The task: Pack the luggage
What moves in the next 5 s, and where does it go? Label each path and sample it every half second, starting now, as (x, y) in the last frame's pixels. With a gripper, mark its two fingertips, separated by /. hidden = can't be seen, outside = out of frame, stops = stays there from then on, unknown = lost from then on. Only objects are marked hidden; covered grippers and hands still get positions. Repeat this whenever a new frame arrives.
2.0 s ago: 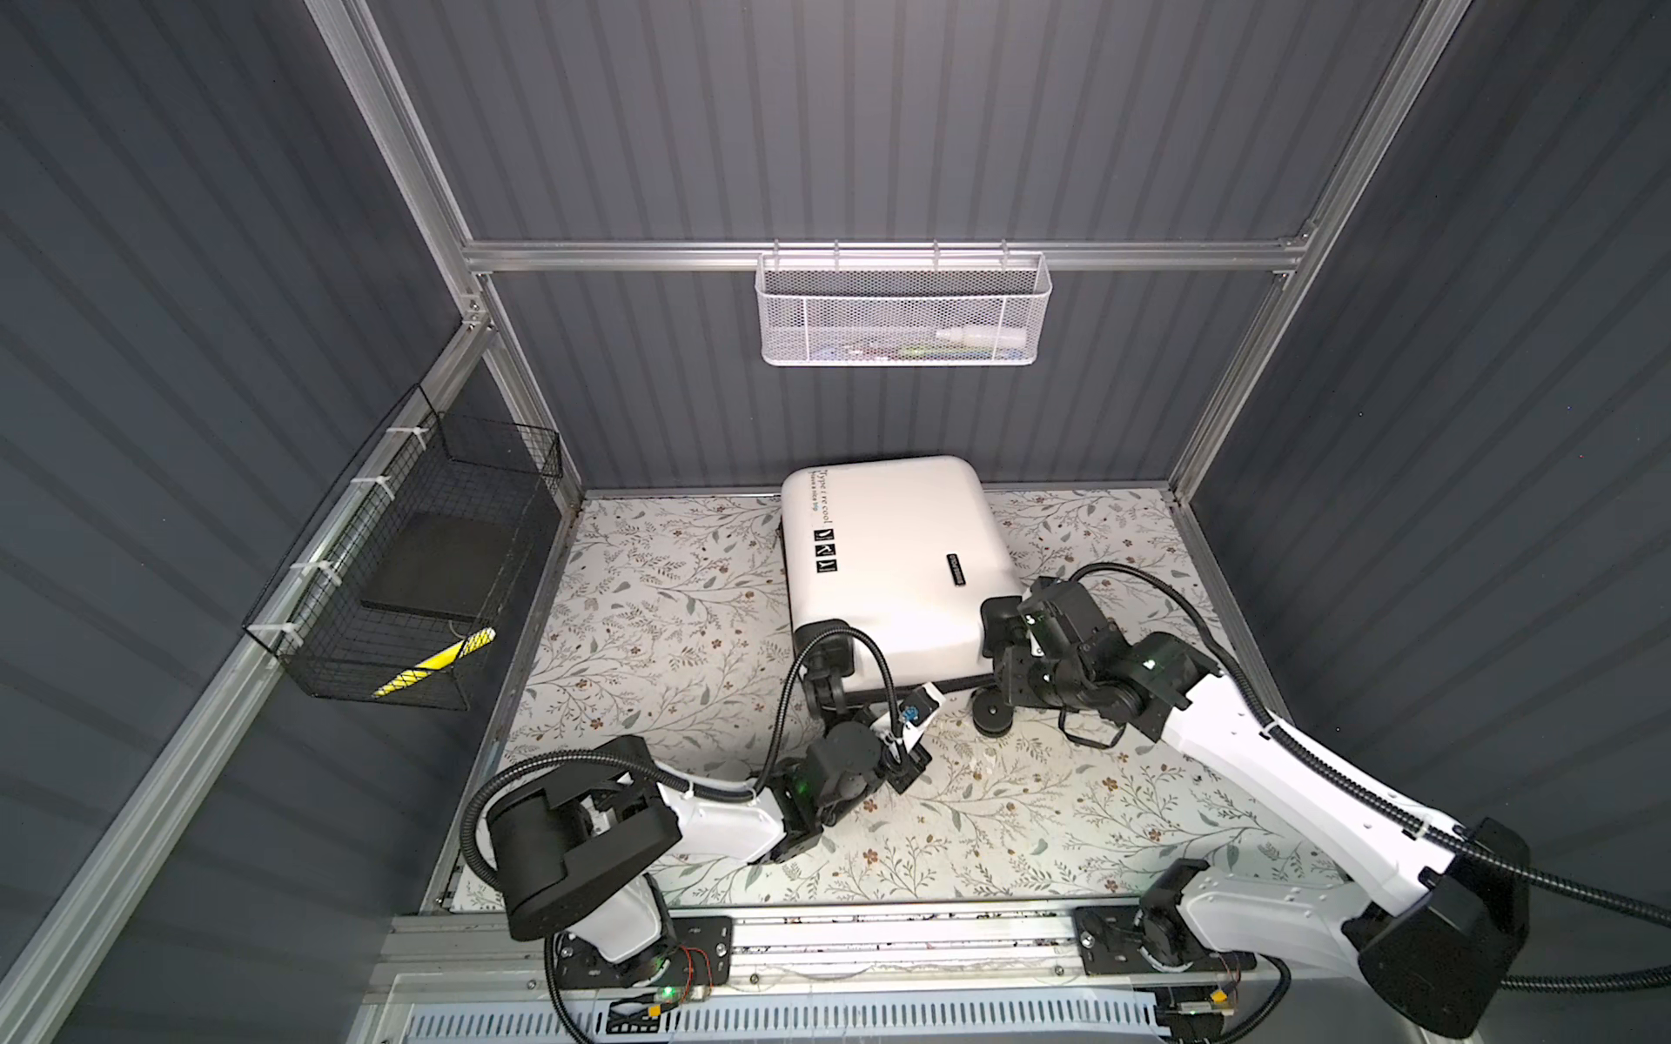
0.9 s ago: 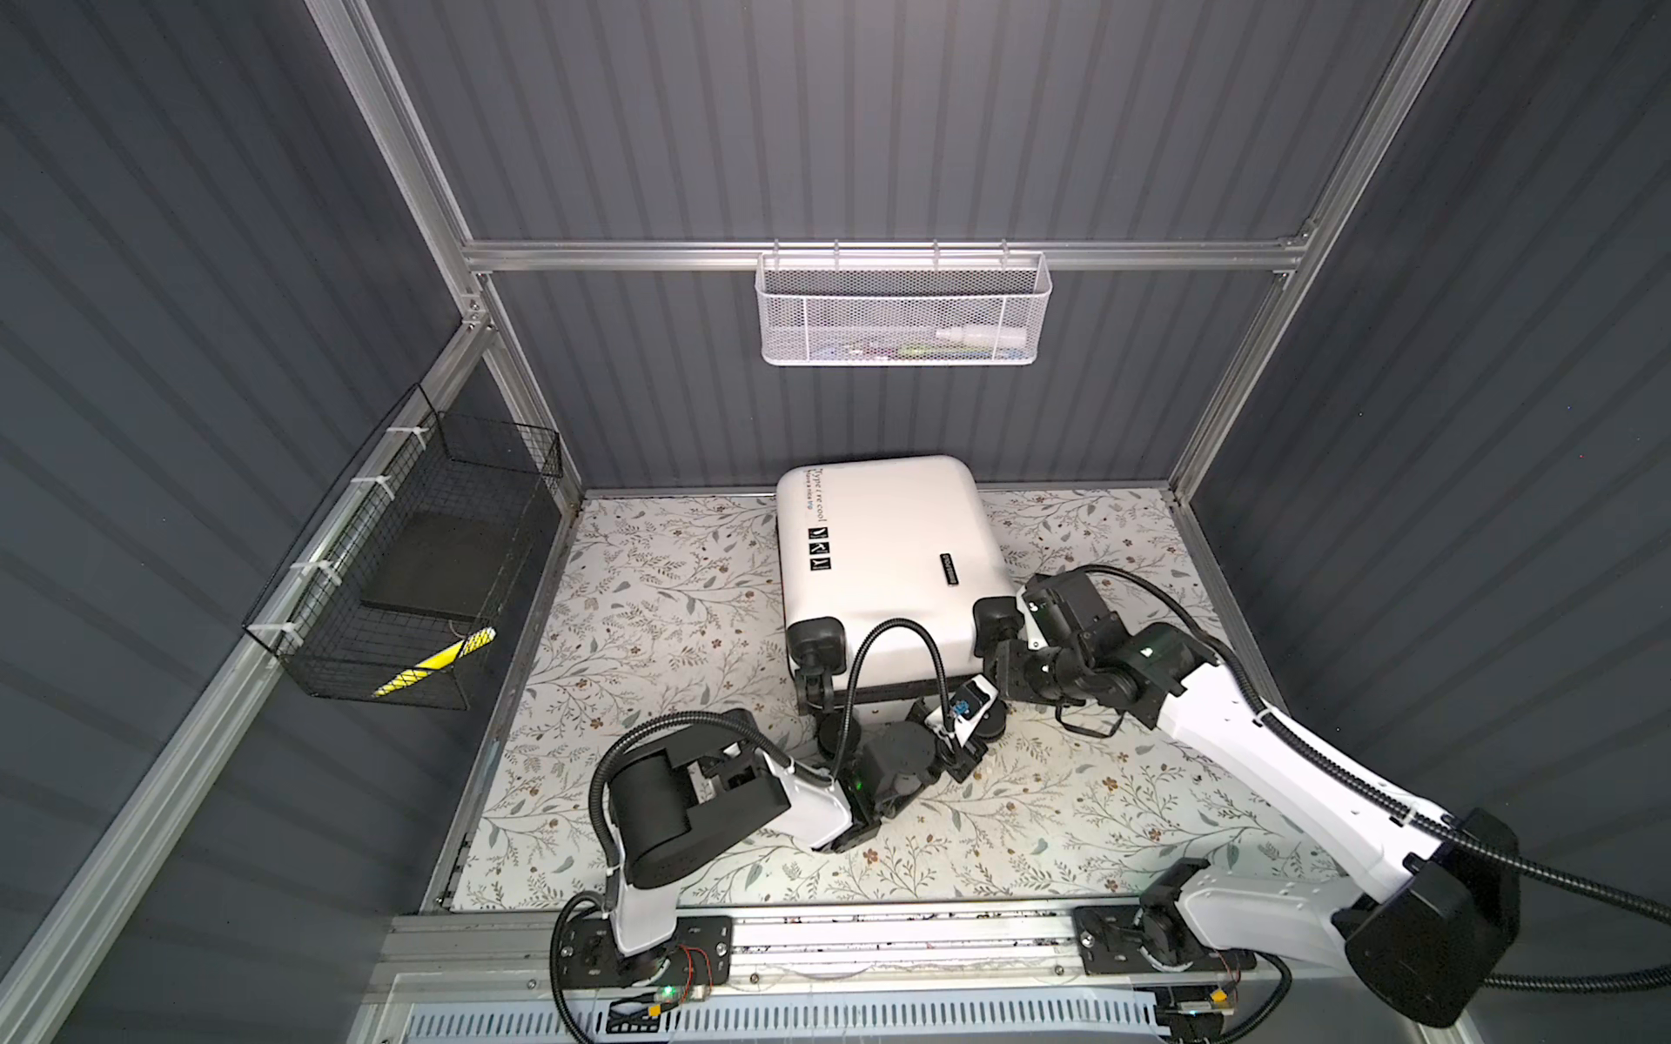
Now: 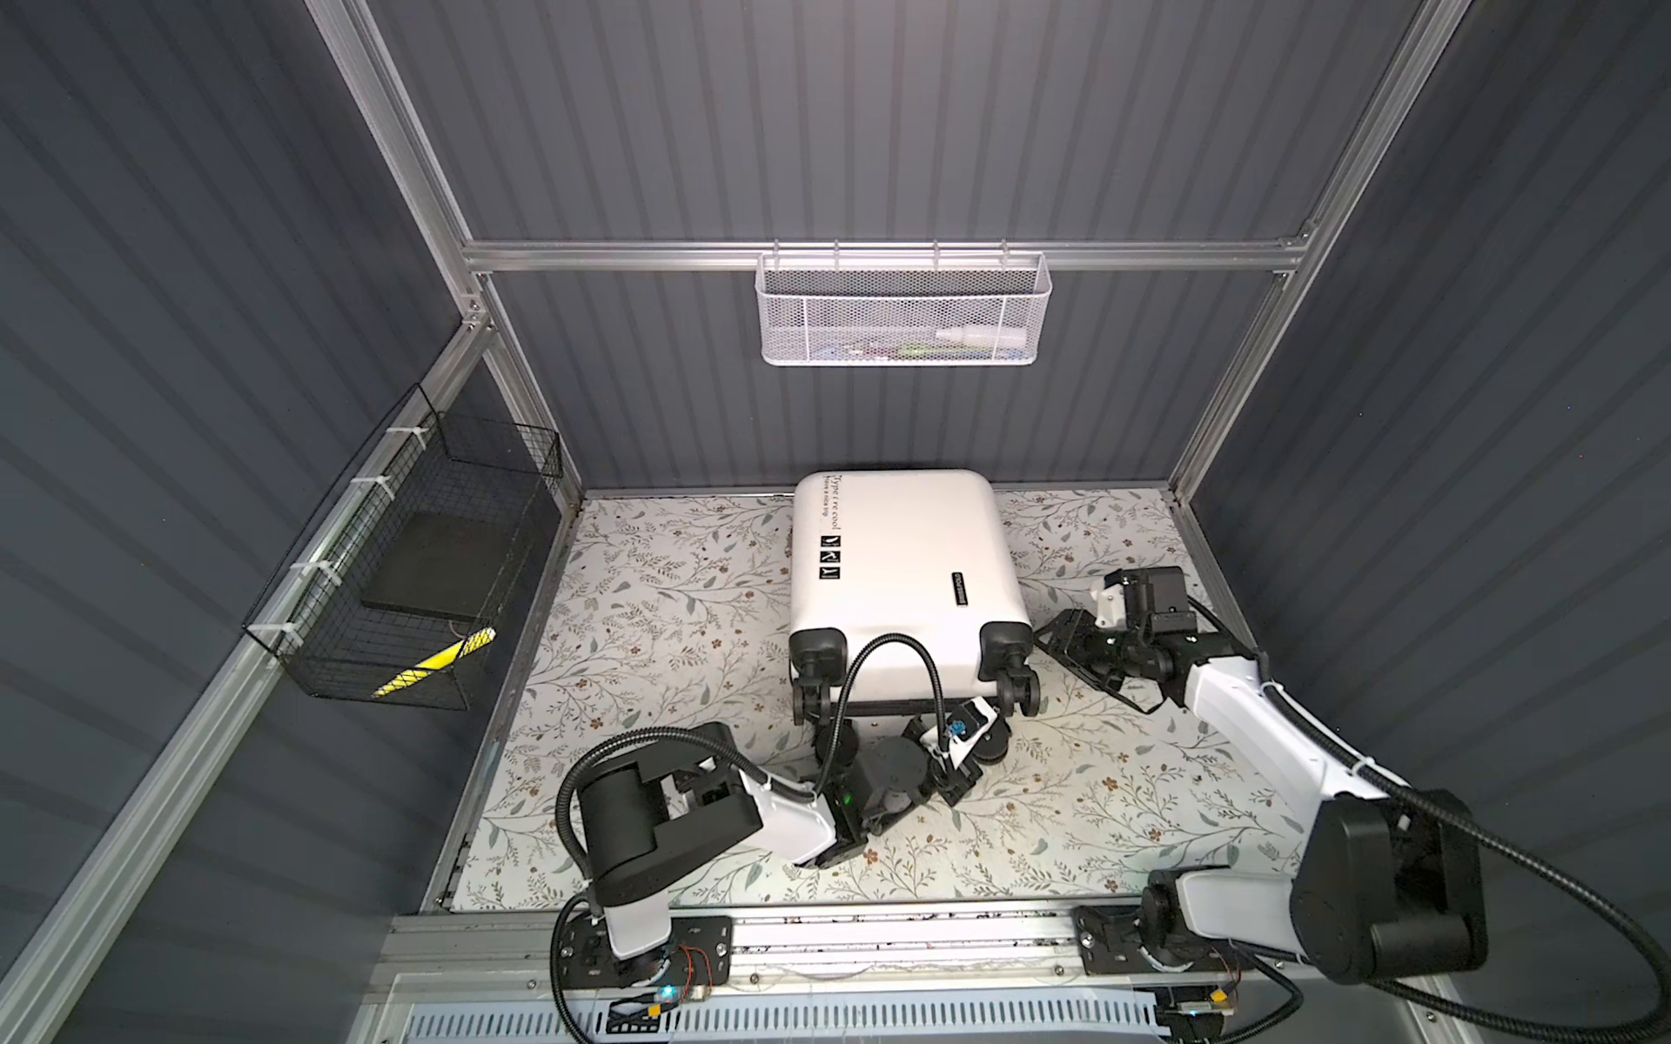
white hard-shell wheeled suitcase: (903, 592) (885, 594) (866, 596) (853, 598) stops
robot's left gripper: (989, 724)/(990, 725) (988, 726)/(989, 727) (978, 727)/(979, 728) (958, 737)/(968, 750) (898, 705)/(951, 768) (835, 652)/(911, 685) (888, 659)/(962, 687) (910, 702)/(985, 729) (903, 701)/(973, 720) (913, 697)/(973, 712) (920, 697)/(976, 711)
robot's right gripper: (1032, 638)/(1059, 658) (1014, 668)/(1033, 685) (975, 677)/(993, 690) (963, 676)/(989, 694) (989, 660)/(1037, 684) (1035, 652)/(1094, 680) (1023, 688)/(1080, 712) (1013, 706)/(1061, 723) (1011, 712)/(1056, 728) stops

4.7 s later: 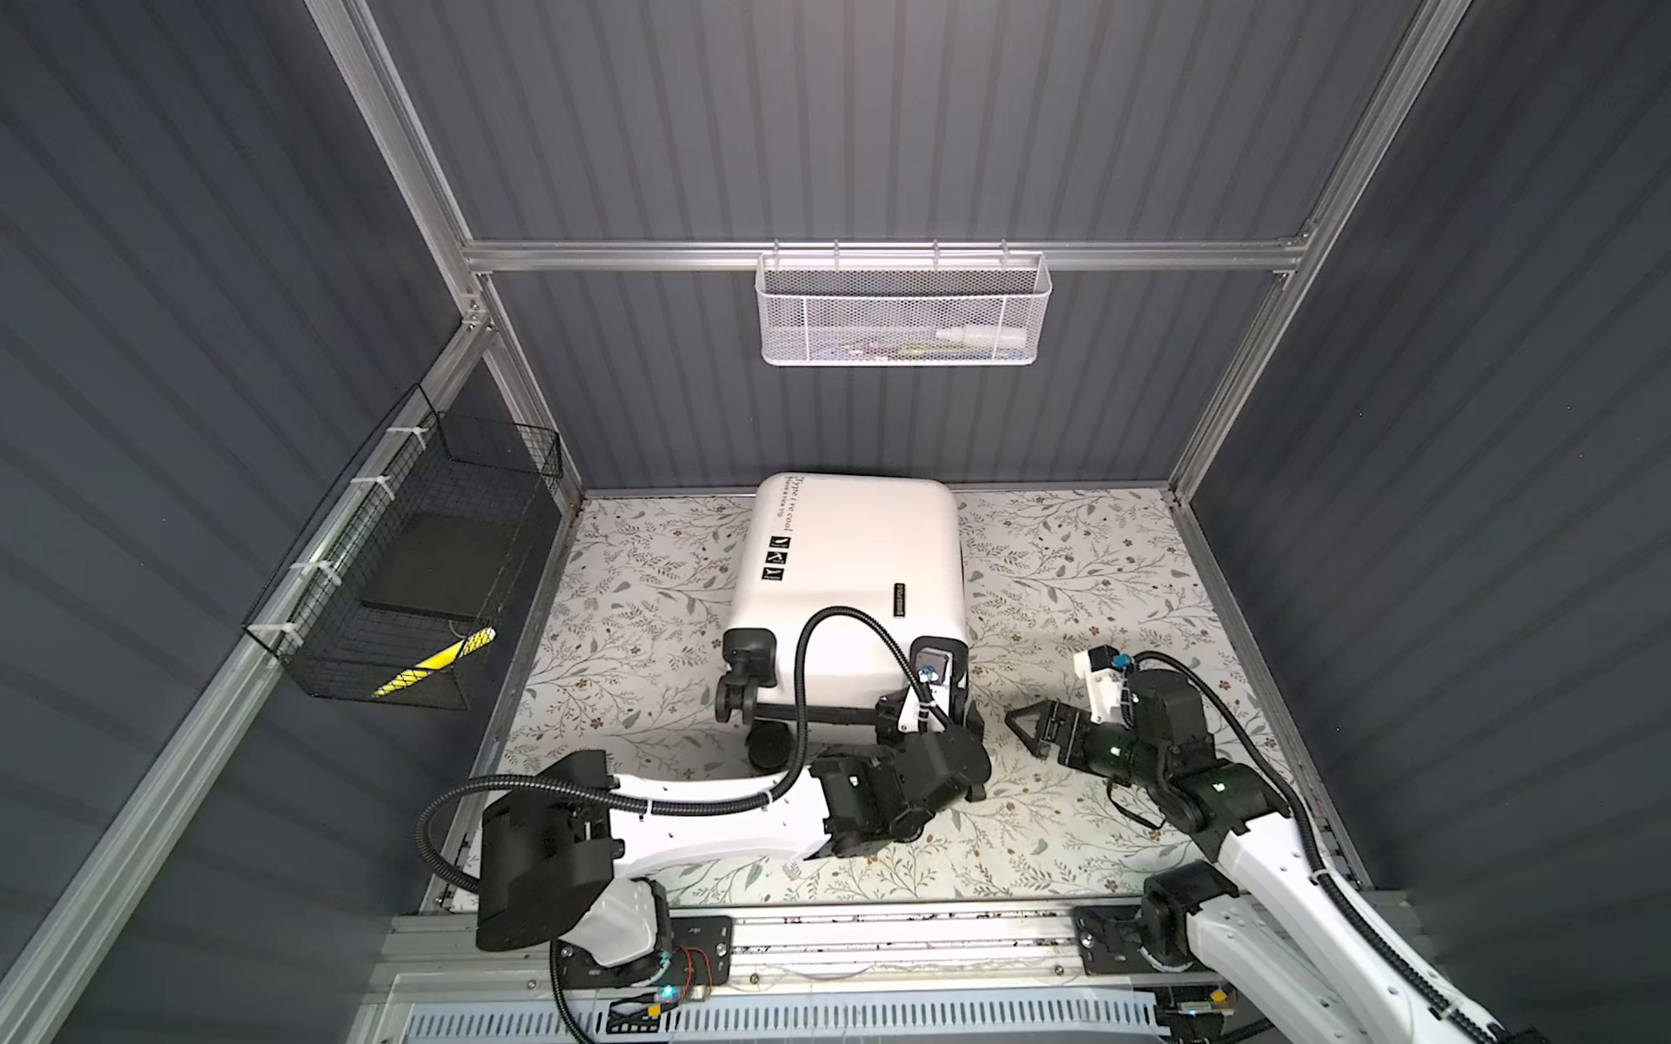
white hard-shell wheeled suitcase: (851, 598) (851, 598) (851, 598) (851, 598) (851, 598) (851, 598) (851, 598) (853, 597) (857, 596) (871, 595) (886, 597)
robot's left gripper: (915, 693)/(973, 707) (932, 700)/(966, 709) (933, 701)/(966, 710) (935, 702)/(968, 712) (935, 702)/(968, 712) (935, 702)/(968, 712) (935, 703)/(968, 712) (935, 703)/(968, 713) (938, 704)/(971, 714) (946, 711)/(978, 722) (950, 723)/(981, 735)
robot's right gripper: (1008, 717)/(1049, 731) (1002, 724)/(1041, 736) (981, 738)/(1015, 741) (973, 738)/(997, 735) (954, 736)/(977, 732) (949, 729)/(970, 725) (952, 727)/(963, 725) (953, 728)/(955, 728) (963, 716)/(965, 716) (979, 695)/(980, 695) (1000, 696)/(1002, 696)

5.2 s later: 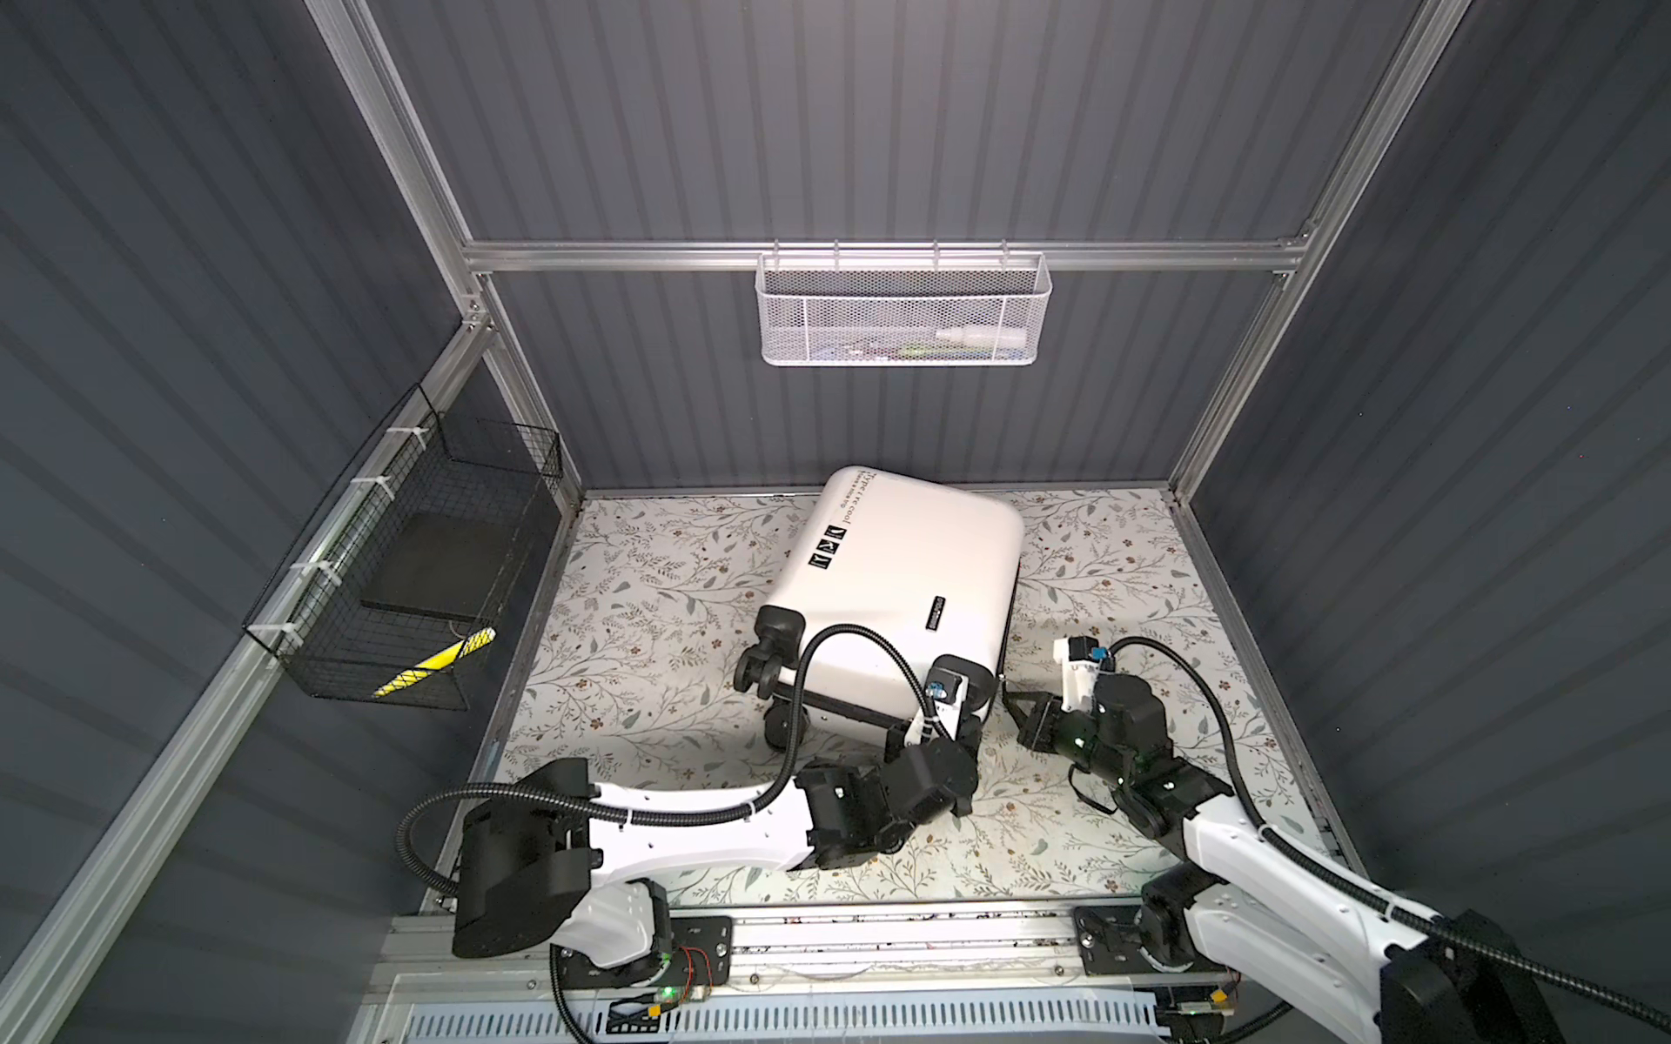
robot's left gripper: (948, 725)/(980, 738) (946, 727)/(977, 741) (940, 730)/(970, 744) (902, 730)/(932, 746) stops
robot's right gripper: (1007, 696)/(1009, 697) (1011, 691)/(1013, 691) (1009, 697)/(1025, 700) (994, 713)/(1017, 713) (978, 704)/(1000, 701) (968, 704)/(988, 700) (967, 703)/(978, 700) (973, 699)/(975, 698) (993, 671)/(994, 671) (1033, 597)/(1035, 598) (1030, 584)/(1041, 590)

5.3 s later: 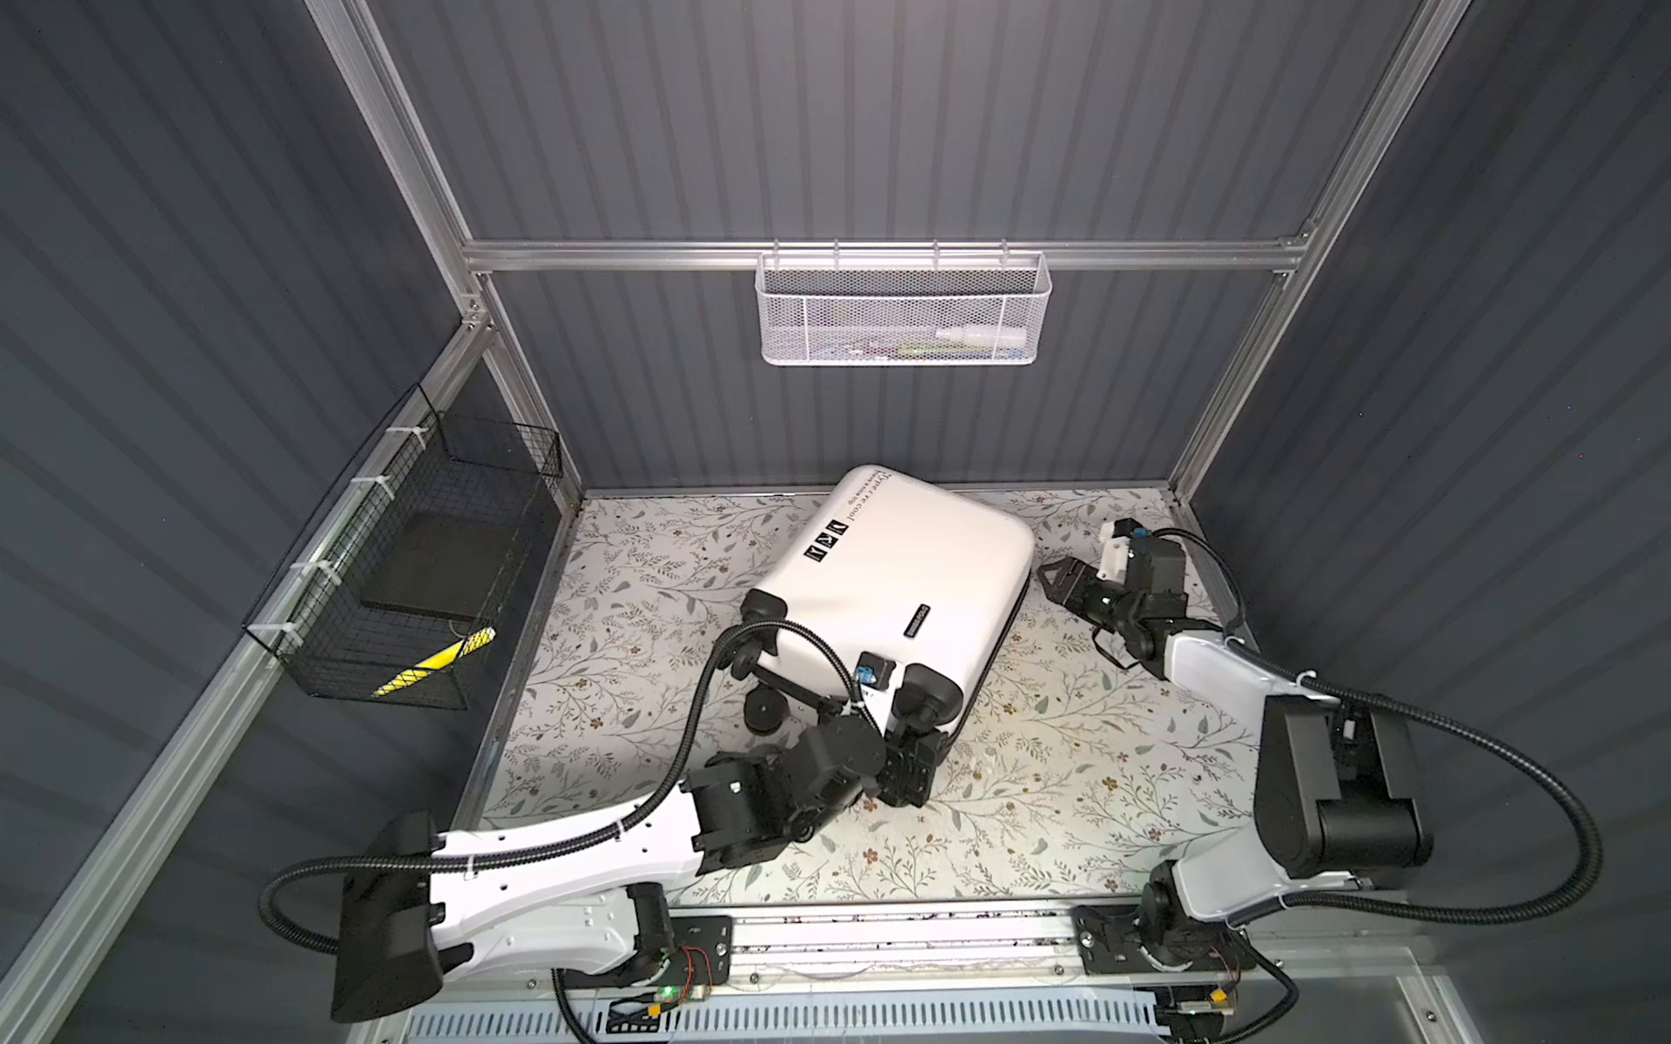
white hard-shell wheeled suitcase: (893, 603) (893, 603) (893, 603) (893, 603) (893, 603) (897, 592) (911, 575) (914, 572) (914, 572) (910, 574) (901, 577)
robot's left gripper: (874, 703)/(942, 735) (804, 669)/(877, 675) (786, 634)/(852, 624) (779, 633)/(839, 616) (774, 636)/(833, 616) (776, 602)/(834, 583) (785, 518)/(839, 500) (790, 530)/(841, 514) (776, 591)/(827, 574) (773, 585)/(824, 566) (763, 565)/(814, 546)
robot's right gripper: (1039, 570)/(1066, 586) (1040, 510)/(1078, 533) (1012, 494)/(1042, 522) (998, 486)/(1023, 514) (990, 493)/(1013, 516) (972, 523)/(990, 540) (978, 558)/(1001, 574) (1064, 486)/(1093, 519) (1037, 490)/(1064, 524) (1022, 503)/(1046, 532) (994, 542)/(1020, 565)

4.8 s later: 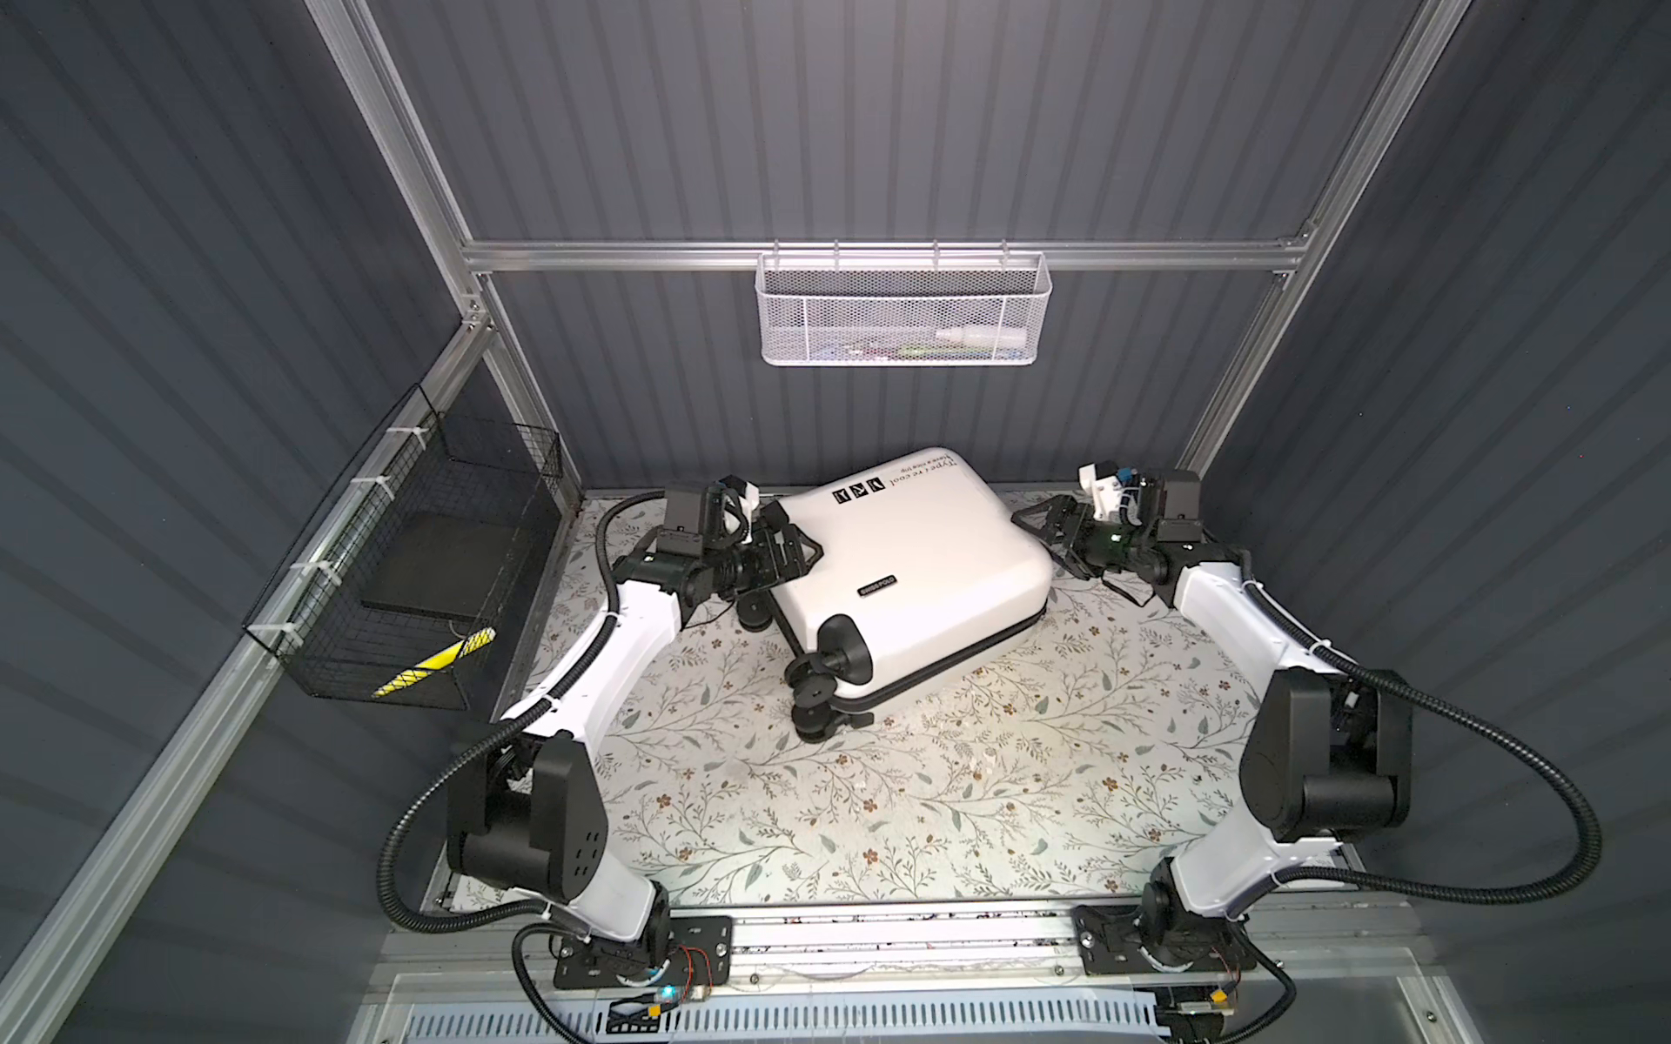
white hard-shell wheeled suitcase: (903, 577) (897, 577) (890, 577) (888, 577) (888, 577) (888, 577) (888, 577) (888, 577) (888, 577) (888, 577) (864, 566)
robot's left gripper: (773, 570)/(823, 552) (764, 532)/(815, 513) (786, 476)/(836, 462) (758, 509)/(813, 493) (755, 585)/(804, 561) (766, 659)/(813, 637) (779, 690)/(826, 672) (787, 674)/(831, 660) (796, 644)/(837, 632) (803, 634)/(842, 620) (795, 616)/(837, 601)
robot's right gripper: (1009, 518)/(1033, 545) (982, 601)/(1008, 624) (1041, 597)/(1080, 624) (1061, 609)/(1105, 643) (1020, 693)/(1059, 714) (1016, 684)/(1056, 706) (1062, 522)/(1091, 559) (1038, 444)/(1052, 481) (995, 442)/(1005, 478) (989, 463)/(997, 495) (983, 495)/(988, 523)

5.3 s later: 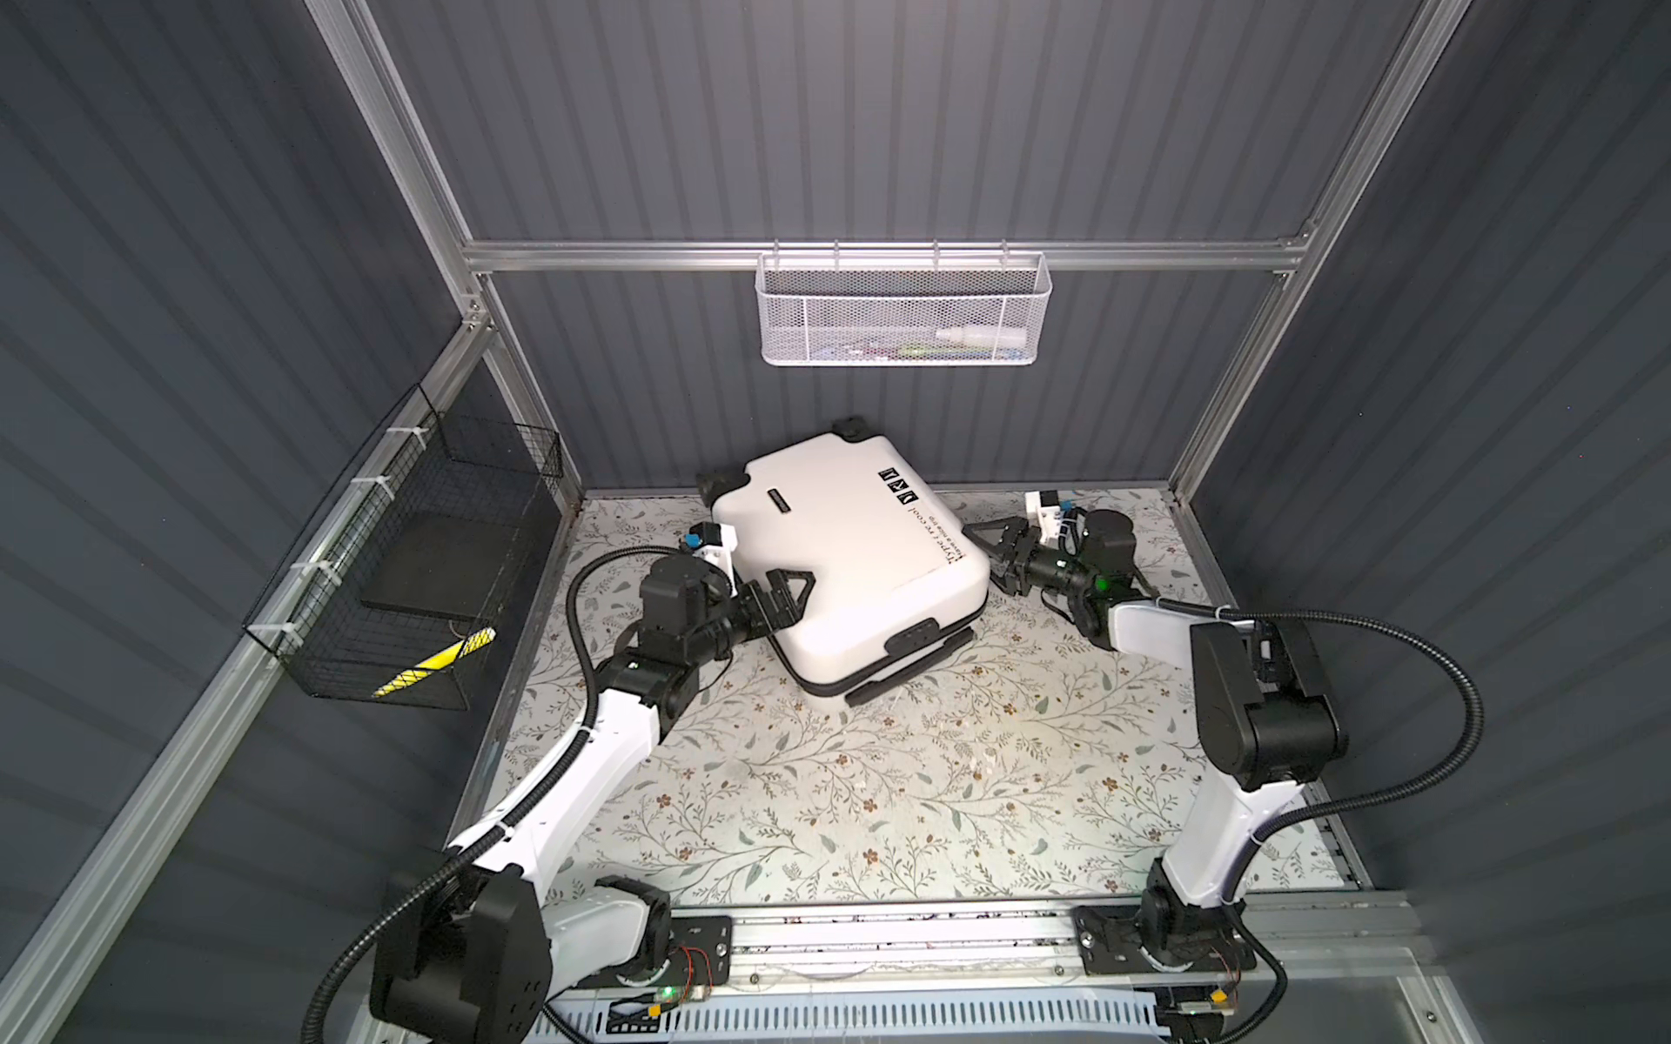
white hard-shell wheeled suitcase: (849, 559) (806, 577) (796, 579) (796, 579) (796, 579) (796, 579) (809, 580) (834, 582) (895, 585) stops
robot's left gripper: (769, 595)/(816, 579) (788, 579)/(835, 576) (705, 507)/(763, 498) (682, 535)/(732, 518) (703, 531)/(745, 514) (713, 526)/(759, 510) (696, 548)/(743, 528) (734, 542)/(780, 526) (785, 551)/(831, 538) (760, 575)/(809, 563) (752, 607)/(802, 595)
robot's right gripper: (958, 533)/(964, 558) (932, 623)/(942, 644) (966, 634)/(1000, 652) (989, 644)/(1032, 665) (1008, 633)/(1053, 660) (997, 622)/(1033, 648) (1004, 619)/(1040, 644) (1003, 624)/(1037, 650) (998, 616)/(1031, 643) (1008, 640)/(1040, 662) (991, 697)/(1028, 716)

